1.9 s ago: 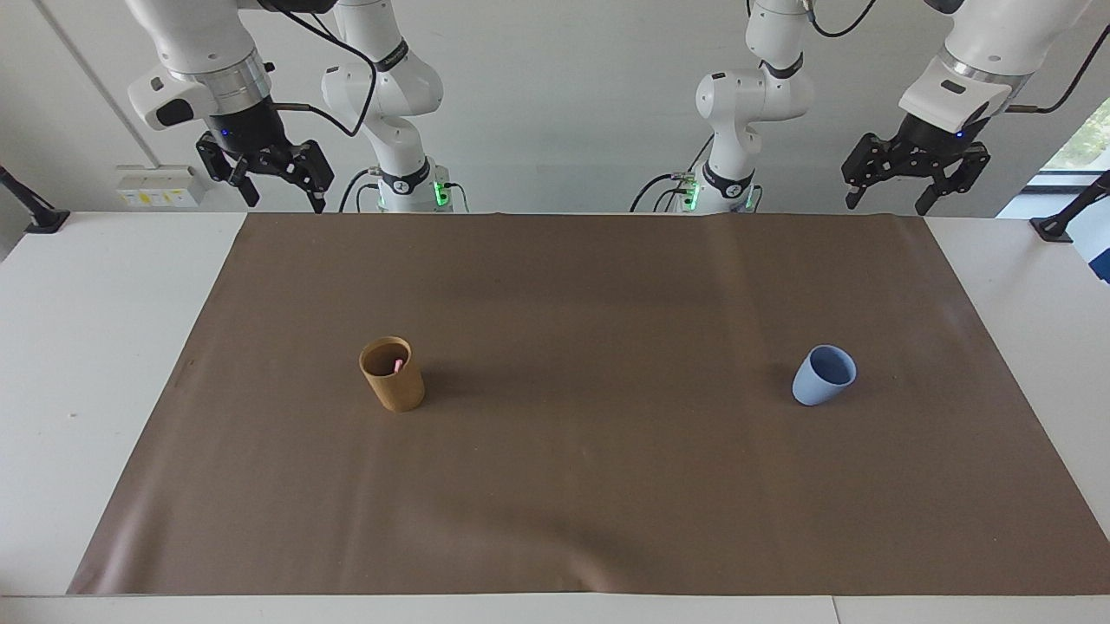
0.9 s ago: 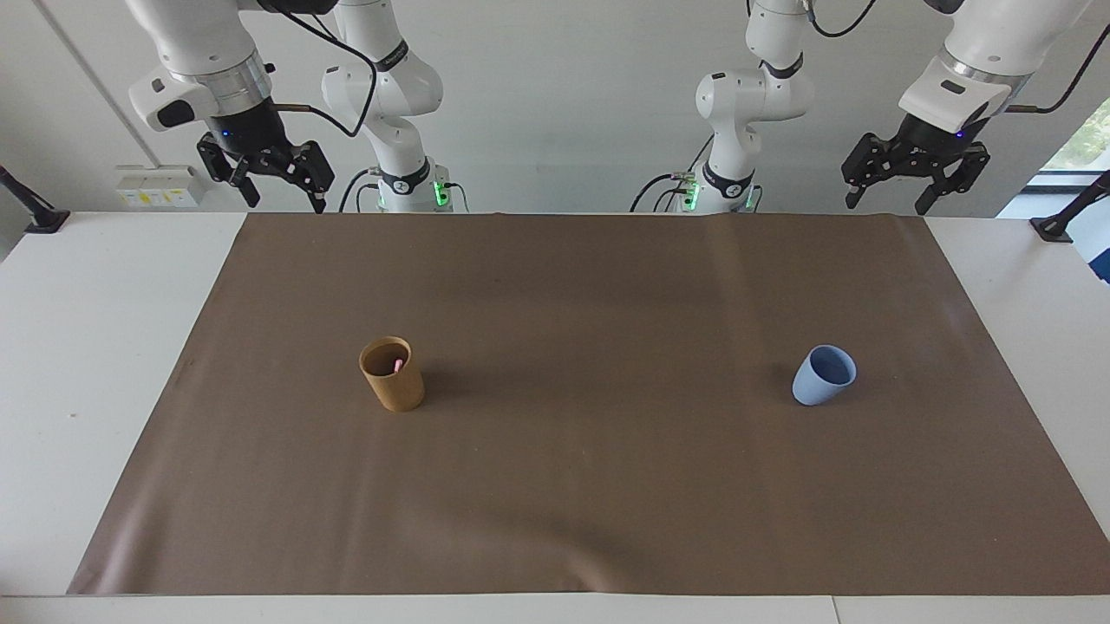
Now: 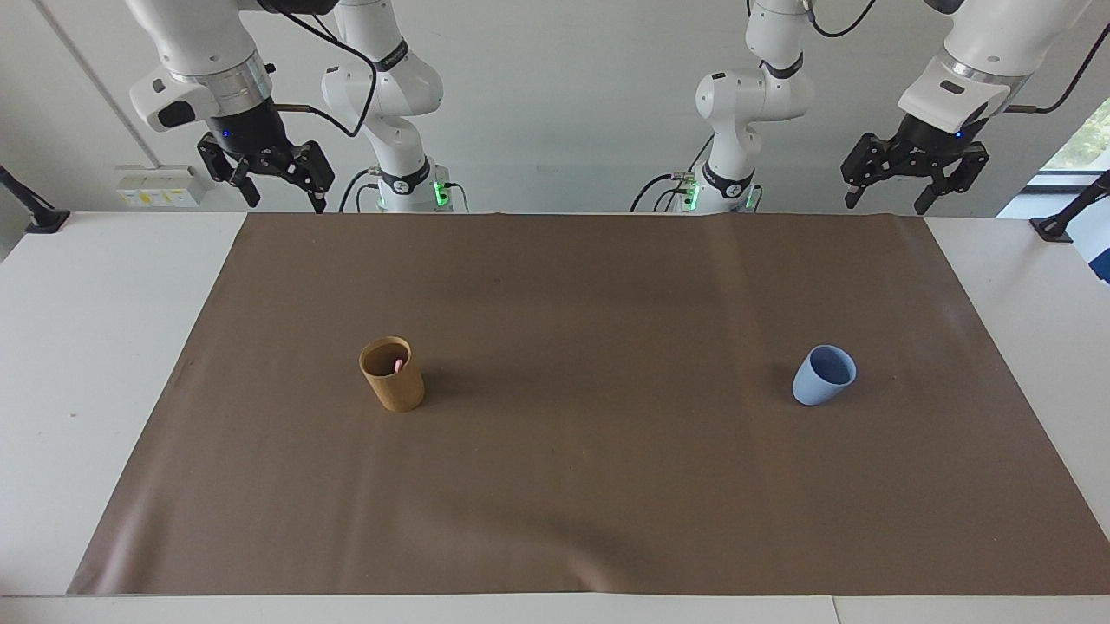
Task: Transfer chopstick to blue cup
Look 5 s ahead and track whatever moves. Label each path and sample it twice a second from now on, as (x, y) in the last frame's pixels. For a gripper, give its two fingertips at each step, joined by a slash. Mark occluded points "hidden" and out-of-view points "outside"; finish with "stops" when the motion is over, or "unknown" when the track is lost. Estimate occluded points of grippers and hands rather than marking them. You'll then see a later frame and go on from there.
blue cup: (824, 374) (824, 374) (824, 374) (824, 374) (824, 374) (824, 374) (824, 374) (824, 374) (818, 375) (772, 370) (662, 346)
robot's left gripper: (854, 204)/(919, 209) (854, 204)/(919, 209) (854, 204)/(919, 209) (854, 203)/(919, 208) (857, 209)/(922, 213) (872, 277)/(934, 279) (854, 347)/(910, 350) (831, 376)/(873, 379) (844, 381)/(848, 381) (798, 378)/(801, 378) (656, 348)/(658, 348)

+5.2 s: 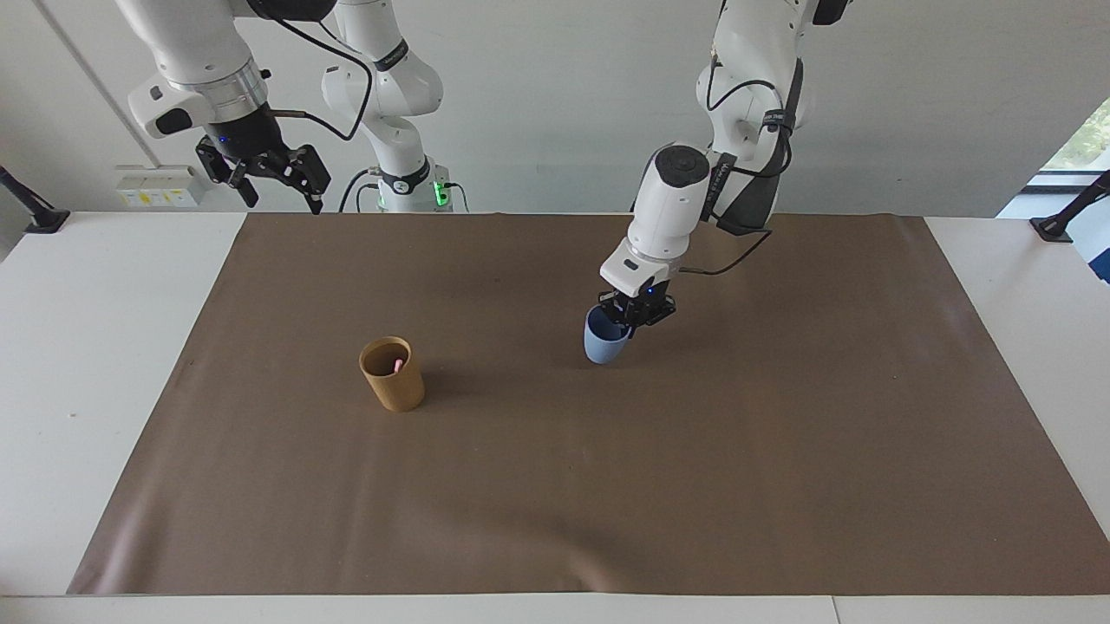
blue cup: (607, 335) (584, 329) stops
pink chopstick: (397, 369) (397, 369) (397, 369) (397, 369) (397, 369) (397, 369) (397, 369) (397, 369) (398, 369) (401, 363) (404, 341)
robot's left gripper: (622, 335)/(625, 335) (589, 330)/(597, 331) (583, 322)/(629, 327) (692, 295)/(747, 301) (803, 240)/(866, 248) (829, 214)/(894, 221) (827, 210)/(890, 217) (830, 211)/(894, 217) stops
robot's right gripper: (256, 203)/(316, 210) (252, 212)/(315, 215) (276, 233)/(341, 226) (322, 301)/(385, 276) (337, 339)/(396, 309) (375, 363)/(426, 329) (373, 377)/(421, 342) (385, 373)/(420, 345) (404, 362)/(407, 359) (405, 354)/(409, 351) (391, 326)/(395, 324)

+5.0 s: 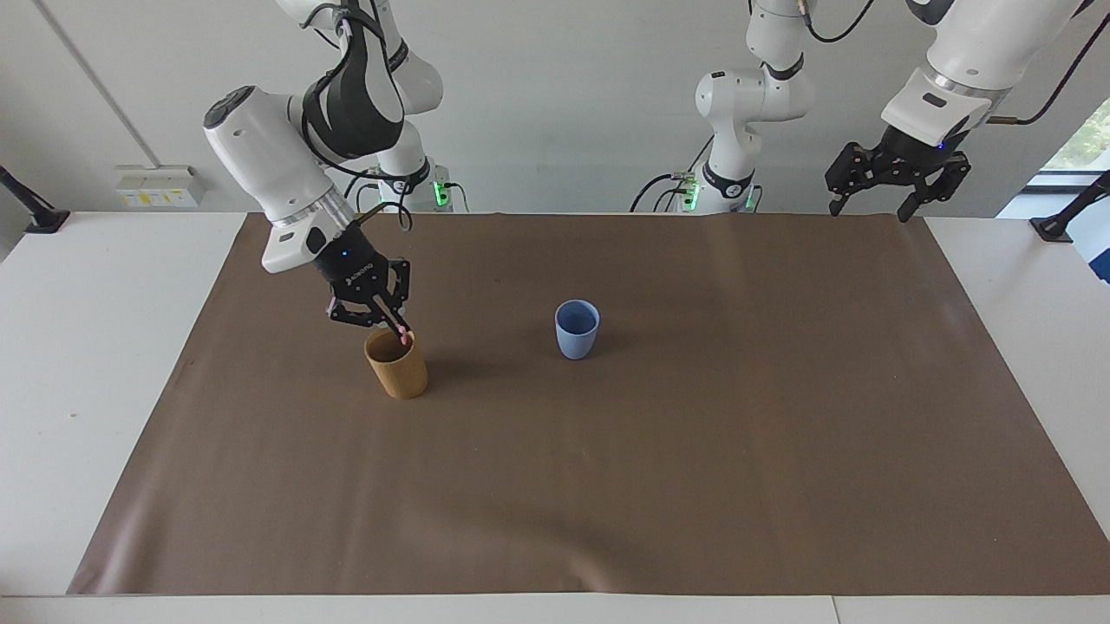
pink chopstick: (404, 341) (407, 317) (411, 282) (470, 282) (496, 293) (551, 306) (582, 314) (582, 318) (583, 328) stops
robot's right gripper: (394, 329)/(398, 326) (385, 304)/(390, 301) (403, 280)/(407, 278) (465, 283)/(470, 282) (503, 301)/(508, 299) (572, 306)/(577, 305) (577, 315)/(582, 314) (580, 317)/(585, 316) (567, 317)/(607, 307) (526, 314)/(583, 304) (418, 281)/(479, 282)

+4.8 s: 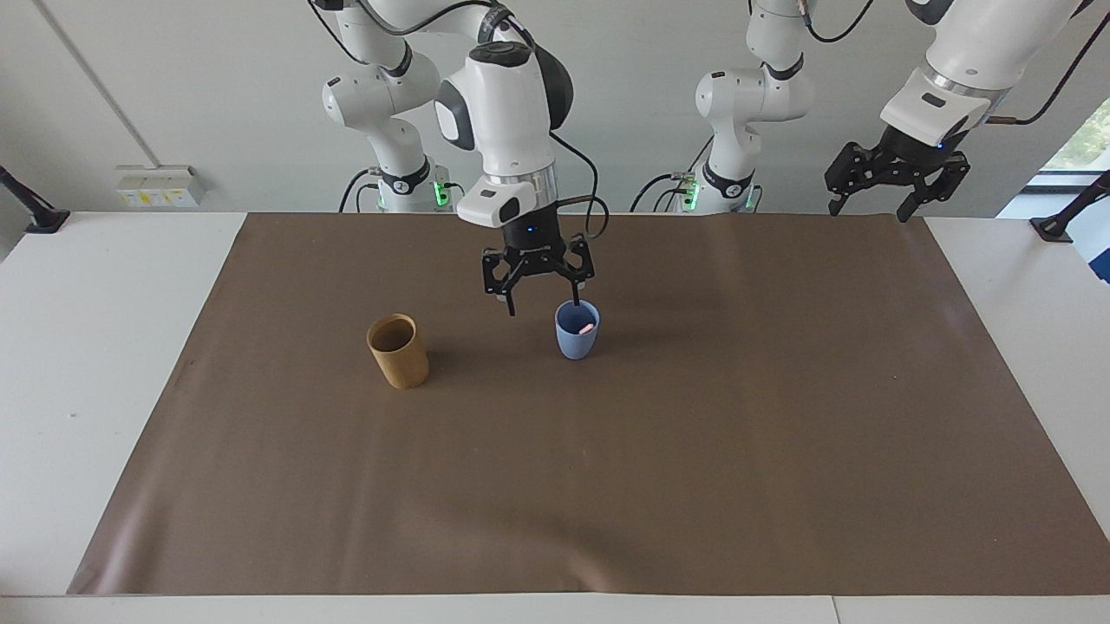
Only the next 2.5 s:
robot's right gripper: (461, 299)/(523, 295) (368, 256)/(428, 262) (311, 231)/(370, 241) (273, 210)/(331, 220) (255, 202)/(318, 208) (258, 201)/(321, 206)

